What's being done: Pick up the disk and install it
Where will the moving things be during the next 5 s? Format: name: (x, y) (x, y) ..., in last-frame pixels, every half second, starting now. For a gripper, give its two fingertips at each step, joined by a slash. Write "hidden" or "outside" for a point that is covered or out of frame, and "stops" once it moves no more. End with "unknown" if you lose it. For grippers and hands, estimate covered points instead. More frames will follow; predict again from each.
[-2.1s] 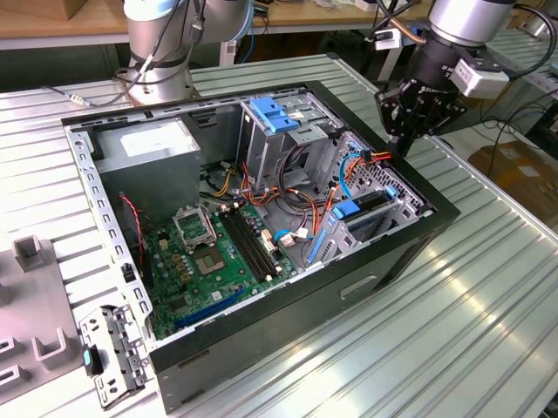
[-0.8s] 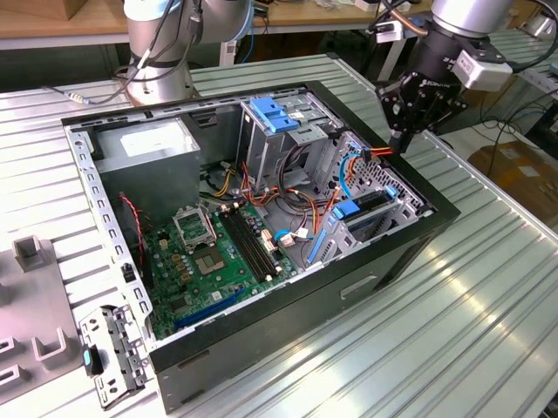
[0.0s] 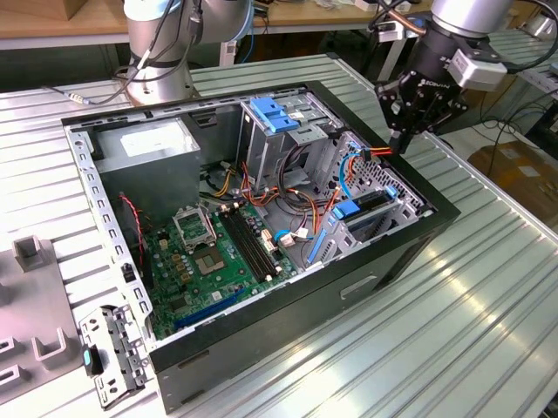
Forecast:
black SATA power connector with coloured wires: (394, 151) (393, 151) (393, 152) (392, 152) (391, 152) (391, 152) (389, 154) (388, 156) stops

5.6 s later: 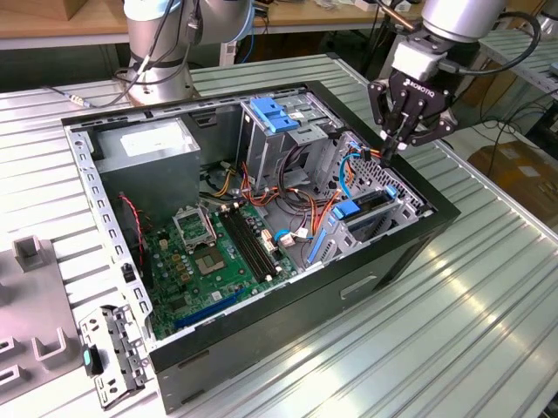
black SATA power connector with coloured wires: (384, 159) (381, 159) (379, 160) (378, 161) (378, 162) (378, 163) (378, 166) (375, 170) (375, 172) (376, 175) (376, 178)
gripper: (386, 153)/(390, 155) (384, 154)/(388, 156) (382, 155)/(385, 157) (381, 155)/(384, 158) (380, 156)/(383, 158) (382, 158)/(385, 161) (382, 161)/(385, 164) (379, 163)/(382, 166) (379, 165)/(382, 168) (381, 170)/(384, 173) (381, 171)/(384, 174)

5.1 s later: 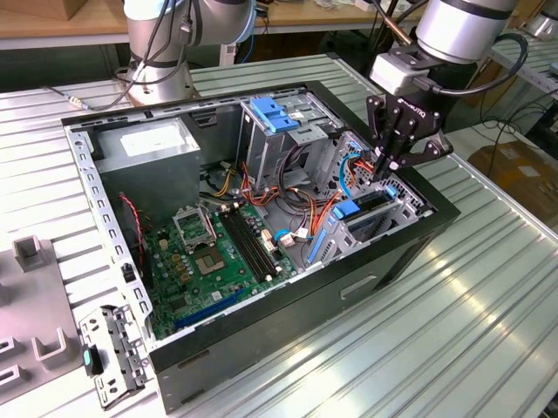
black SATA power connector with coloured wires: (376, 179) (376, 179) (375, 179) (375, 182) (374, 184) (374, 186) (374, 188) stops
gripper: (381, 171)/(384, 174) (381, 171)/(384, 174) (381, 171)/(384, 174) (379, 174)/(382, 177) (379, 177)/(382, 180) (379, 180)/(382, 182) (380, 182)/(383, 185) stops

